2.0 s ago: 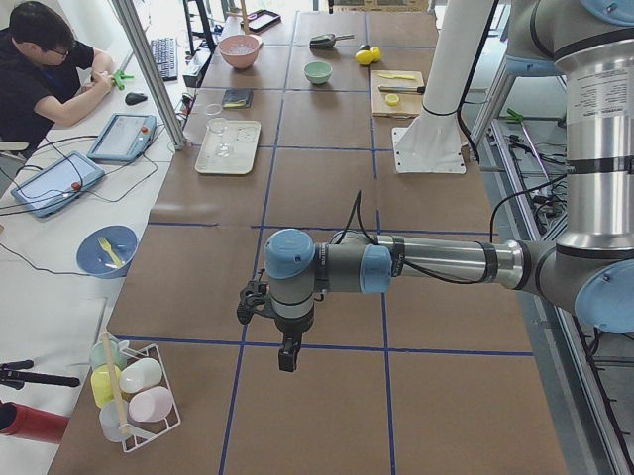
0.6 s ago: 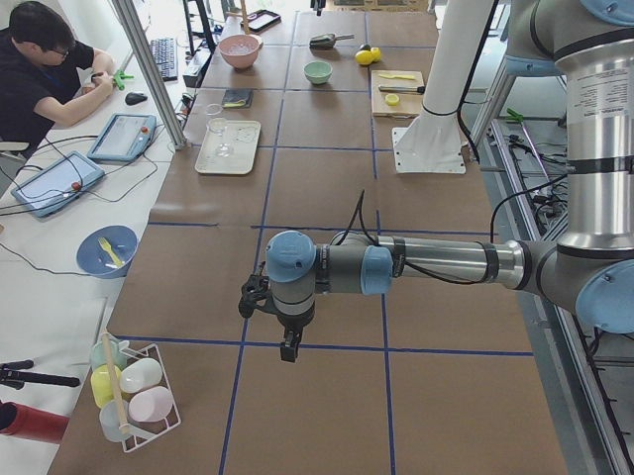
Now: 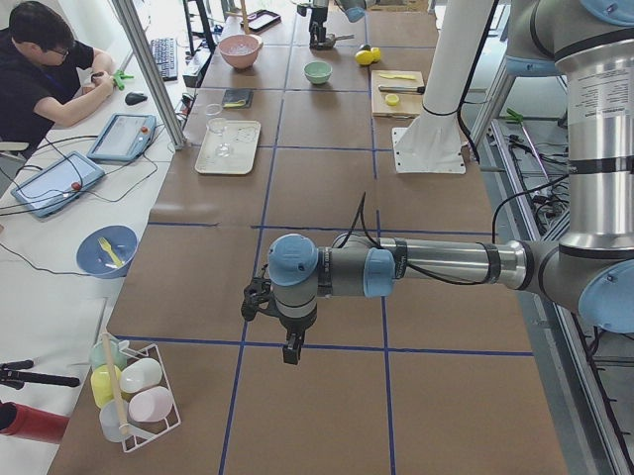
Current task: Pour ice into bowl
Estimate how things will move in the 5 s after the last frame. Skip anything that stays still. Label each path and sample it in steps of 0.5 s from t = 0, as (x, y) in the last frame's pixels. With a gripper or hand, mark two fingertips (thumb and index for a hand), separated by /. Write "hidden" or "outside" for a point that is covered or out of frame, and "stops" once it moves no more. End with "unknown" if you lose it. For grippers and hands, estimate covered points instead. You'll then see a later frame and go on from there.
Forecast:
green bowl: (318, 72) (318, 72) (318, 72) (313, 79) (306, 89) (304, 108) (309, 138) (313, 169) stops
green hand tool: (121, 78) (124, 79) (108, 71) (74, 52) (36, 29) (13, 15) (11, 14) stops
hand on the left: (104, 75)/(114, 76) (116, 71)/(123, 76) (103, 70)/(110, 75) (71, 52)/(74, 53) (33, 27)/(31, 23) (12, 13)/(7, 6) stops
hand on the right: (95, 76)/(106, 81) (102, 74)/(114, 78) (87, 72)/(99, 71) (60, 55)/(67, 50) (29, 32)/(31, 24) (12, 19)/(10, 9) stops
robot's left gripper: (296, 357)/(305, 321) (300, 354)/(310, 318) (301, 354)/(310, 317) (300, 353)/(310, 317) (300, 353)/(310, 317) (300, 353)/(309, 317) (300, 352)/(309, 316) (300, 350)/(309, 314) (299, 349)/(308, 313) (286, 334)/(299, 299) (261, 309)/(282, 279)
robot's right gripper: (319, 53)/(313, 47) (316, 67)/(311, 59) (316, 70)/(312, 63) (314, 70)/(314, 69) (304, 76)/(304, 76) (301, 104)/(301, 103) (305, 140)/(305, 139) (312, 159)/(312, 158) (308, 159)/(309, 150) (284, 117)/(285, 107) (276, 50)/(271, 42)

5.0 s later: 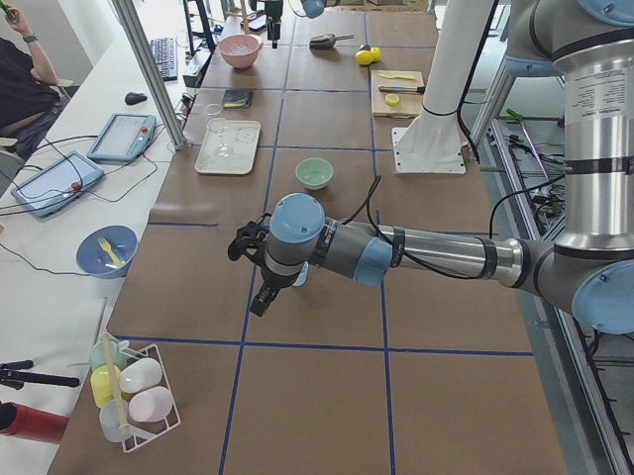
green hand tool: (8, 13) (8, 14) (7, 15) (6, 15) (8, 18) (9, 20) (10, 22) (11, 22) (14, 24) (17, 25) (20, 26)
robot's left gripper: (261, 309)/(282, 279) (230, 273)/(256, 249) (237, 247)/(258, 222) (267, 255)/(282, 231) (288, 266)/(296, 241) (299, 275)/(304, 250) (302, 282)/(307, 258) (297, 279)/(301, 256) (296, 285)/(299, 261) (294, 286)/(296, 263) (291, 286)/(292, 263)
robot's right gripper: (276, 50)/(271, 42) (290, 14)/(283, 5) (305, 7)/outside (309, 8)/outside stops

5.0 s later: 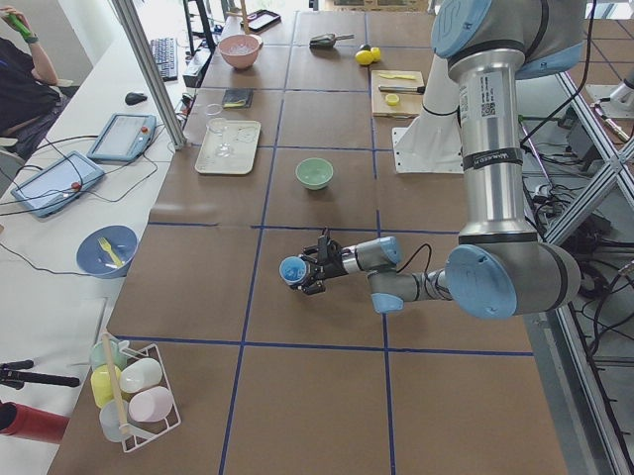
light blue cup: (293, 271) (293, 267) (292, 262) (291, 254) (288, 228) (285, 201) (285, 181) (291, 177) (297, 172) (300, 169) (302, 165)
robot's left gripper: (291, 286)/(292, 263) (290, 285)/(291, 262) (289, 284)/(290, 263) (286, 265)/(289, 249) (284, 225)/(292, 215) (279, 192)/(288, 187) (276, 182)/(285, 184) (285, 173)/(293, 181) (290, 165)/(297, 178) (295, 161)/(300, 177) (296, 157)/(299, 174)

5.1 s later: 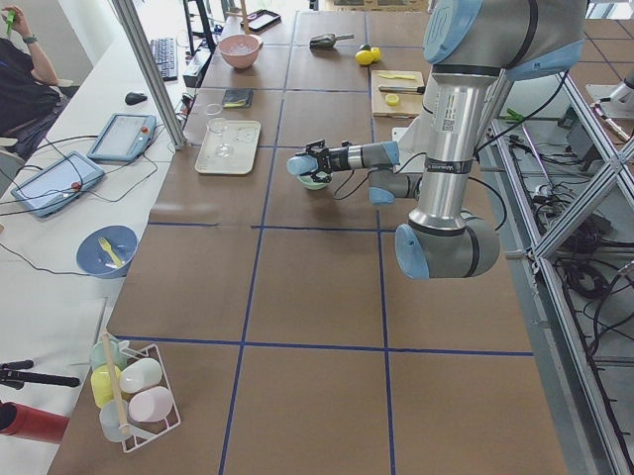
light blue cup: (302, 164) (303, 163) (303, 162) (308, 156) (314, 148) (318, 145) (313, 169) (308, 193) (304, 217) (301, 240) (298, 263)
robot's left gripper: (296, 156)/(299, 174) (296, 156)/(300, 174) (296, 155)/(300, 173) (298, 142)/(301, 159) (301, 139)/(308, 147) (311, 146)/(319, 139) (311, 151)/(319, 139) (302, 195)/(308, 181) (296, 241)/(299, 225) (290, 273)/(292, 256) (291, 281)/(294, 264)

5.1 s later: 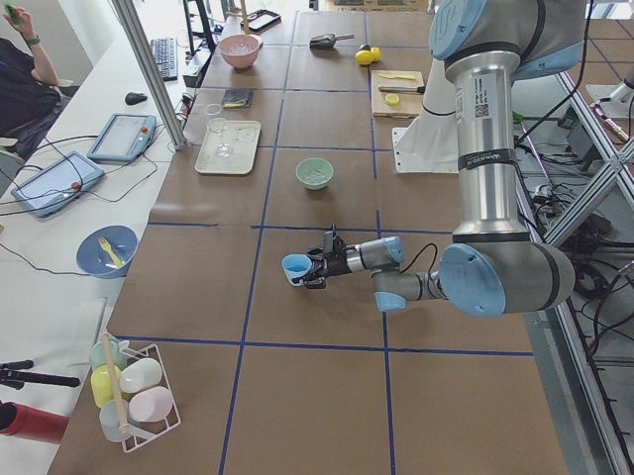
robot's left gripper: (292, 280)/(294, 263) (294, 281)/(297, 261) (291, 283)/(297, 259) (271, 265)/(282, 242) (246, 266)/(264, 246) (204, 279)/(226, 258) (215, 312)/(228, 281) (256, 340)/(265, 305) (268, 348)/(277, 312) stops
robot's right gripper: (313, 10)/(310, 2) (313, 10)/(310, 2) (312, 10)/(309, 2) (312, 10)/(309, 2) (310, 8)/(307, 0) (305, 6)/outside (298, 13)/(293, 5) (296, 32)/(291, 26) (299, 58)/(293, 54) (301, 100)/(298, 92) (295, 141)/(295, 129)

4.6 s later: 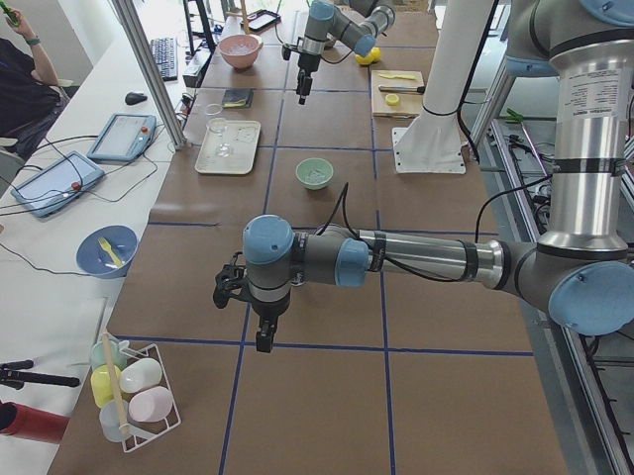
green bowl: (314, 173) (314, 173) (314, 173) (314, 173) (315, 173) (310, 161) (305, 131) (301, 91) (307, 78) (316, 70) (317, 70)
green hand tool: (9, 14) (9, 16) (10, 19) (14, 24) (18, 28) (11, 24) (6, 19) (5, 19) (7, 18) (10, 16) (15, 20)
robot's right gripper: (300, 106)/(298, 97) (295, 146)/(296, 133) (306, 161)/(306, 148) (312, 166)/(312, 153) (314, 163)/(314, 161) (310, 155)/(310, 155) (298, 119)/(298, 118) (297, 82)/(297, 81) (307, 63)/(307, 62) (313, 63)/(313, 63) (314, 65)/(311, 63)

